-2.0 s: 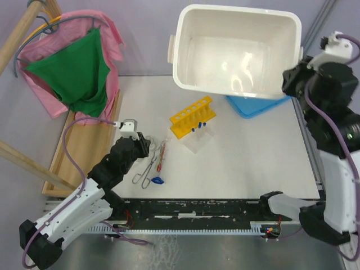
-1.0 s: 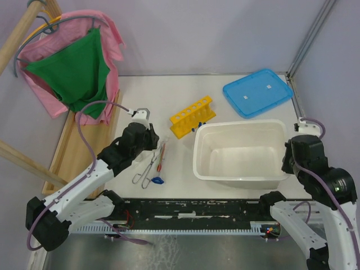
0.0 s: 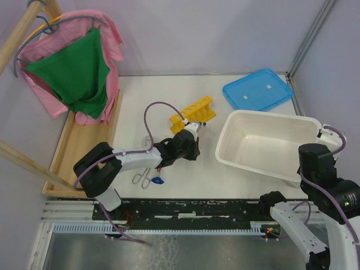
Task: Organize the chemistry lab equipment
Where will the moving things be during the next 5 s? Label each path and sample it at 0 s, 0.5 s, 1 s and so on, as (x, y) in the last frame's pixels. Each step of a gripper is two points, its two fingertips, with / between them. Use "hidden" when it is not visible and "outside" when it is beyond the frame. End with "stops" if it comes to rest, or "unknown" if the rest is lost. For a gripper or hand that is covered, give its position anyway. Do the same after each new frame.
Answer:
white plastic bin: (269, 147) (269, 146) (270, 146) (269, 147) (267, 147) (261, 148) (240, 149) (224, 143) (222, 142) (224, 142) (225, 142)
yellow test tube rack: (192, 117) (192, 117) (192, 113) (192, 106) (191, 100) (191, 95) stops
clear rack with blue-capped tubes: (198, 138) (198, 137) (197, 131) (194, 122) (191, 114) (189, 109) stops
robot's left gripper: (198, 152)/(199, 153) (201, 153)/(202, 153) (198, 142)/(200, 142) (194, 131)/(196, 132) (194, 123)/(196, 123) (190, 118)/(192, 118) (182, 114)/(185, 114) (162, 133)/(165, 134) (157, 139)/(160, 139) (155, 146)/(158, 146) (151, 137)/(157, 136)
robot's right gripper: (310, 161)/(312, 162) (311, 162)/(313, 162) (312, 162)/(314, 163) (311, 163)/(313, 163) (309, 163)/(311, 164) (306, 162)/(308, 163) (280, 158)/(282, 159) (261, 145)/(263, 145) (261, 143)/(271, 145) (256, 137)/(267, 138) (243, 133)/(253, 134)

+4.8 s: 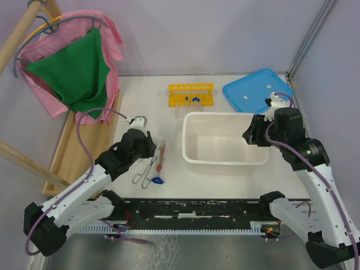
round glass flask: hidden (149, 143) (149, 143) (149, 143) (149, 143) (149, 143) (149, 143) (149, 144) (148, 145) (147, 145) (156, 122)
robot's left gripper: (151, 146)/(155, 146) (150, 124)/(158, 123) (138, 112)/(146, 110) (141, 137)/(149, 135) (144, 138)/(151, 136) (145, 136)/(151, 136) (145, 136)/(151, 136) (146, 137)/(152, 136) (145, 142)/(151, 141) (146, 142)/(150, 141) (154, 121)/(158, 121)
robot's right gripper: (244, 134)/(254, 134) (243, 132)/(255, 132) (243, 91)/(256, 94) (245, 83)/(259, 86) (252, 88)/(266, 90) (256, 87)/(270, 90) (256, 88)/(271, 91) (256, 89)/(271, 92) (256, 91)/(270, 94) (256, 92)/(270, 95) (256, 94)/(270, 97)

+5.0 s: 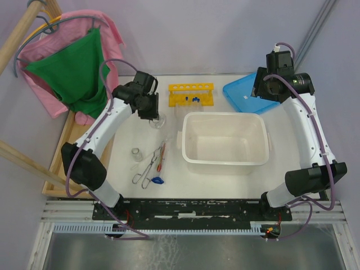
round glass flask: (157, 120) (187, 117) (197, 124) (206, 135) (220, 136) (231, 142) (235, 144) stops
robot's left gripper: (154, 119)/(159, 119) (184, 109)/(189, 110) (193, 121)/(198, 122) (203, 131)/(207, 133) (220, 131)/(224, 132) (229, 140)/(233, 142) (234, 140)/(238, 141) (234, 141)/(238, 143) (234, 140)/(238, 142) (236, 137)/(241, 140) (230, 130)/(235, 133)
robot's right gripper: (256, 94)/(270, 97) (256, 93)/(270, 96) (263, 97)/(278, 100) (265, 99)/(280, 102) (269, 98)/(284, 103) (277, 101)/(292, 107) (277, 105)/(292, 111) (276, 106)/(292, 111) (274, 105)/(289, 111) stops

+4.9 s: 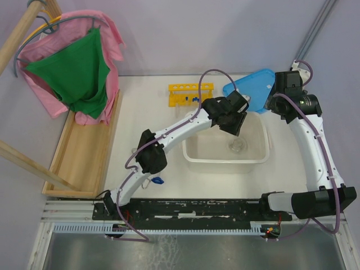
small glass bottle: (137, 155) (137, 155) (137, 155) (137, 155) (137, 155) (138, 154) (144, 130) (185, 114) (213, 123) (216, 130) (216, 135)
robot's left gripper: (232, 132)/(238, 134) (180, 105)/(186, 105) (149, 146)/(155, 145) (140, 151)/(145, 149) (136, 149)/(141, 147) (139, 150)/(141, 150) (142, 137)/(143, 137) (186, 101)/(187, 101) (214, 121)/(215, 121) (219, 130)/(220, 130) (221, 141)/(222, 141)
robot's right gripper: (273, 106)/(287, 111) (269, 105)/(283, 110) (266, 105)/(280, 110) (264, 106)/(277, 110) (264, 106)/(277, 110) (264, 106)/(277, 110) (264, 106)/(277, 110) (263, 105)/(276, 110) (264, 105)/(277, 110) (267, 107)/(280, 111) (267, 108)/(280, 112)

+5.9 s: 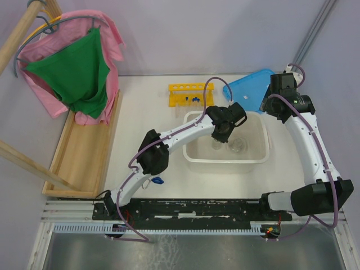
graduated cylinder with blue base: (161, 165) (161, 165) (161, 165) (161, 165) (161, 165) (160, 165) (158, 165) (158, 165) (159, 164) (166, 153) (184, 133)
robot's left gripper: (219, 140)/(221, 141) (218, 134)/(222, 137) (177, 121)/(182, 122) (156, 157)/(160, 158) (162, 166)/(166, 166) (160, 168)/(165, 169) (159, 164)/(164, 165) (156, 170)/(161, 171) (158, 171)/(162, 172) (163, 149)/(167, 149) (167, 119)/(171, 120)
robot's right gripper: (267, 108)/(280, 113) (266, 108)/(280, 113) (263, 108)/(276, 112) (252, 101)/(265, 104) (253, 101)/(266, 104) (253, 101)/(266, 104) (253, 101)/(266, 104) (252, 101)/(265, 104) (251, 102)/(264, 105) (236, 87)/(248, 90) (221, 85)/(229, 88)

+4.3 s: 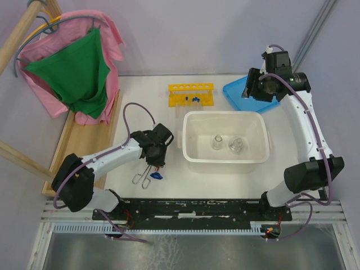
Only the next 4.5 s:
graduated cylinder with blue base: (160, 160) (178, 140) (197, 120) (203, 116) (206, 116) (208, 116) (208, 117) (207, 118) (207, 119) (207, 123)
robot's left gripper: (158, 165)/(162, 166) (165, 124)/(169, 125) (195, 118)/(199, 120) (200, 114)/(203, 116) (204, 116)/(207, 119) (206, 118)/(209, 121) (206, 119)/(209, 121) (205, 120)/(209, 123) (202, 119)/(208, 123) (169, 99)/(176, 99)
robot's right gripper: (243, 95)/(255, 98) (225, 85)/(234, 88) (212, 91)/(221, 91) (214, 97)/(223, 98) (213, 98)/(221, 98) (214, 98)/(218, 98) (214, 98)/(218, 98) (214, 98)/(217, 98) (214, 99)/(216, 99) (211, 104)/(214, 103)

